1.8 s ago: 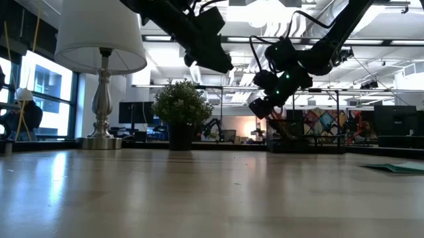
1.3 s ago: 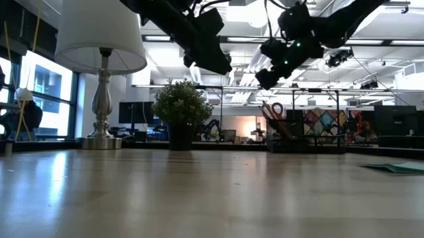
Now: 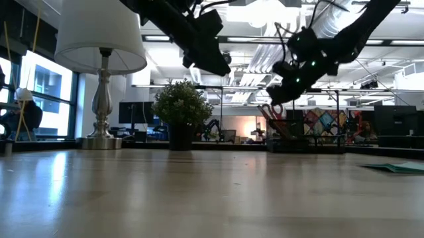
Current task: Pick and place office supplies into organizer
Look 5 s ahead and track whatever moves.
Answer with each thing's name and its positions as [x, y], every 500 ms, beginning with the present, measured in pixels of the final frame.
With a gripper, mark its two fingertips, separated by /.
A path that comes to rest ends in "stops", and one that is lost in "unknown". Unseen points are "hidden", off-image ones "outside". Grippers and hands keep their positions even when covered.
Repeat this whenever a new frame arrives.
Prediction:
robot's right gripper: [271, 106]/[271, 106] [306, 130]/[306, 130] [313, 148]/[313, 148] [314, 152]/[315, 152] [320, 143]/[320, 143] [311, 125]/[311, 125] [318, 150]/[318, 150] [312, 153]/[312, 153] [304, 136]/[304, 136] [292, 145]/[292, 145] [292, 152]/[292, 152]

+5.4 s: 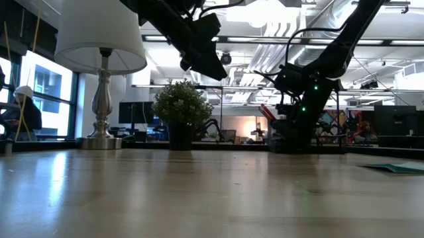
robot's left gripper: [221, 78]/[225, 77] [221, 79]/[225, 77] [220, 80]/[224, 78] [217, 82]/[221, 81] stops
robot's right gripper: [291, 153]/[291, 153] [291, 138]/[291, 138] [349, 124]/[351, 127] [386, 121]/[387, 127] [421, 155]/[421, 157] [409, 159]/[409, 164] [409, 155]/[409, 157] [414, 162]/[415, 164] [417, 162]/[417, 162] [411, 161]/[412, 163] [412, 167]/[412, 167]

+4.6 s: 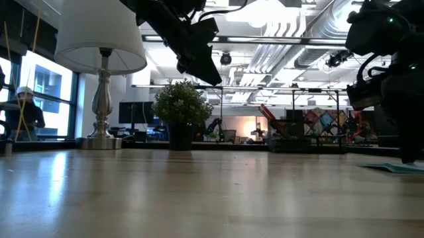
green sticky note pad: [399, 168] [399, 168] [399, 168] [399, 168] [399, 168] [388, 165] [381, 162] [379, 162] [377, 162] [376, 163] [370, 165]
robot's right gripper: [408, 161]/[409, 163] [411, 164]/[411, 164] [364, 113]/[364, 114] [367, 131]/[364, 135] [392, 140]/[381, 136] [402, 173]/[387, 153] [390, 168]/[382, 152] [394, 169]/[395, 157] [376, 129]/[383, 131] [370, 154]/[380, 147] [357, 165]/[367, 164]

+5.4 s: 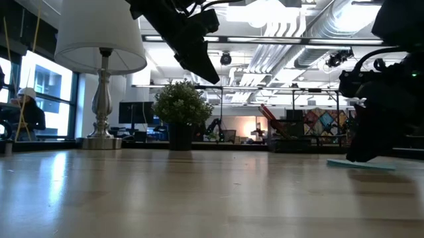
green sticky note pad: [361, 165] [353, 164] [341, 159] [348, 141] [331, 116] [320, 107] [320, 118] [321, 126] [321, 128] [319, 137] [319, 137]
robot's left gripper: [216, 82]/[217, 81] [215, 83]/[217, 82] [215, 83]/[216, 82] [215, 83]/[216, 82] [214, 84]/[215, 83] [210, 87]/[211, 86] stops
robot's right gripper: [355, 167]/[365, 168] [353, 172]/[361, 171] [342, 175]/[348, 171] [345, 141]/[345, 141] [328, 100]/[329, 100] [317, 105]/[320, 105] [317, 121]/[321, 120] [308, 125]/[321, 124] [305, 126]/[320, 127] [302, 129]/[317, 133] [312, 108]/[327, 106]

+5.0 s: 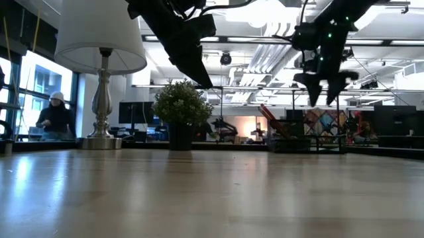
green sticky note pad: [319, 137] [319, 137] [319, 137] [308, 137] [287, 138] [278, 139] stops
black mesh desk organizer: [305, 139] [305, 139] [304, 139] [293, 139] [270, 138] [259, 139] stops
red-handled scissors: [274, 120] [274, 120] [274, 120] [262, 120] [242, 120] [235, 119] stops
robot's right gripper: [312, 108]/[327, 106] [328, 129]/[335, 124] [324, 141]/[324, 133] [325, 148]/[326, 140] [281, 153]/[286, 148] [264, 151]/[271, 153] [273, 142]/[276, 138] [270, 151]/[275, 147] [275, 152]/[279, 145] [279, 149]/[279, 146] [276, 122]/[276, 122]

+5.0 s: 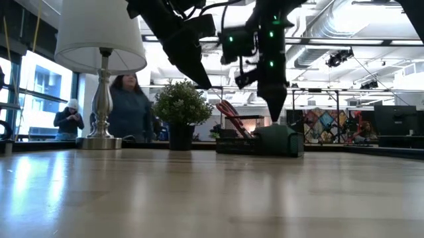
green sticky note pad: [276, 139] [276, 139] [276, 139] [276, 133] [278, 118] [280, 102] [280, 38] [299, 54] [292, 37] [290, 33] [286, 36]
robot's left gripper: [209, 88]/[209, 87] [207, 89]/[207, 89] [205, 90]/[205, 89] [206, 89]/[206, 89] [207, 88]/[207, 88] [210, 86]/[210, 85] [234, 64]/[236, 61] [250, 17]/[249, 8] [252, 17]/[255, 16] [257, 15]/[258, 13] [258, 25]/[260, 24]
robot's right gripper: [276, 122]/[276, 122] [281, 104]/[281, 104] [277, 118]/[278, 111] [285, 136]/[287, 126] [279, 133]/[279, 133] [280, 98]/[280, 98] [282, 35]/[282, 35] [303, 52]/[303, 52] [296, 33]/[296, 33] [295, 30]/[295, 30] [289, 37]/[289, 37]

